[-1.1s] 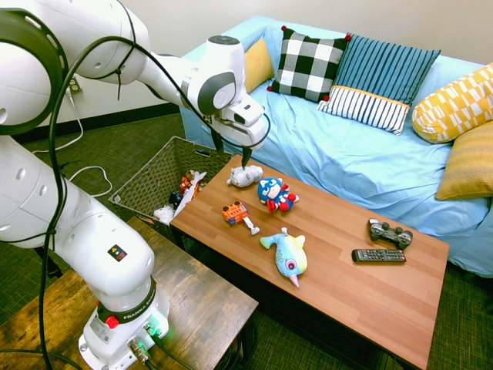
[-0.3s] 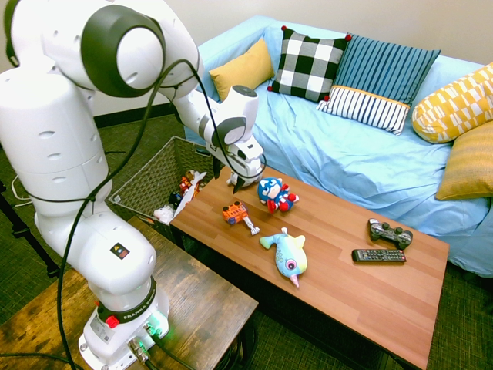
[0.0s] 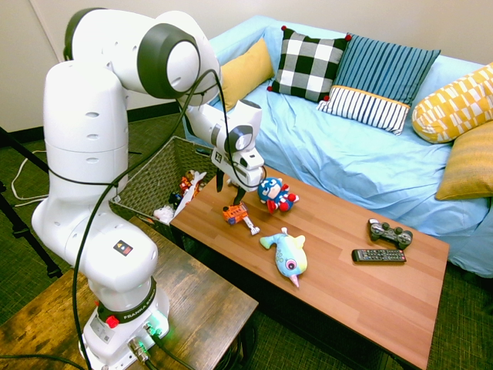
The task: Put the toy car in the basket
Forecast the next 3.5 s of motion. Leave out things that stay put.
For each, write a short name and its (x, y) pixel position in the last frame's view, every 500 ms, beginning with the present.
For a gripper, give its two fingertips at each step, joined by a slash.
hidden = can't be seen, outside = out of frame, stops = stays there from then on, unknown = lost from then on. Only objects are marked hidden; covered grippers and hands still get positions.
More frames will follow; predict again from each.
orange toy truck: (238, 216) (238, 216) (238, 214) (238, 212) (204, 165) (160, 107) (146, 78) (157, 174)
gripper: (235, 203)/(221, 190) (239, 217)/(226, 205) (243, 217)/(231, 205) (242, 215)/(233, 206) (236, 195)/(227, 186) (182, 109)/(169, 106) (152, 79)/(137, 78) (155, 73)/(135, 70)

